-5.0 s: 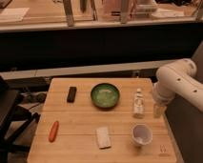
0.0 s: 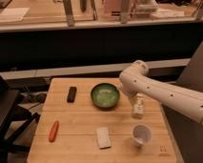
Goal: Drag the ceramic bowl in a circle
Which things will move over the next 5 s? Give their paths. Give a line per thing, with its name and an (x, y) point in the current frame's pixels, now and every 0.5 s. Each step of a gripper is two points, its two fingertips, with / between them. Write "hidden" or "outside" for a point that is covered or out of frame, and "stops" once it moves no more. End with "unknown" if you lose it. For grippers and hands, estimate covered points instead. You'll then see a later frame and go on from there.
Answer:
green ceramic bowl: (105, 96) (104, 97) (103, 97) (102, 98) (101, 99) (100, 100) (99, 101) (98, 102) (97, 103) (96, 103) (95, 104)
robot's right gripper: (134, 105)/(120, 89) (132, 105)/(117, 90) (129, 105)/(114, 92) (127, 106)/(112, 94) (126, 106)/(110, 95) (125, 107)/(109, 96) (123, 107)/(108, 98) (118, 106)/(109, 101) (114, 105)/(112, 104) (111, 106)/(109, 106) (111, 108)/(109, 107)

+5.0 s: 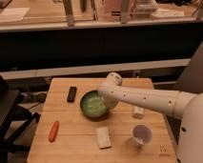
green ceramic bowl: (95, 104) (95, 105) (95, 105) (95, 106) (95, 106) (95, 107) (95, 107) (96, 107) stops
robot's right gripper: (111, 108)/(109, 107) (112, 109)/(109, 109) (111, 110)/(109, 110) (110, 111)/(108, 110) (109, 111)/(107, 111) (108, 111)/(106, 111) (110, 112)/(107, 111) (110, 111)/(107, 111) (111, 111)/(109, 110) (112, 110)/(109, 110) (114, 110)/(111, 110)

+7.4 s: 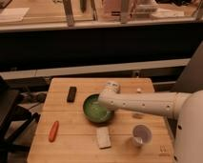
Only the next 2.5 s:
green ceramic bowl: (98, 108) (101, 106) (105, 101) (99, 101) (97, 102) (98, 104)
robot's right gripper: (115, 110)/(113, 110) (117, 106)/(116, 106) (121, 101)/(120, 101) (116, 98)/(114, 98) (111, 100)/(110, 100) (114, 103)/(113, 103)

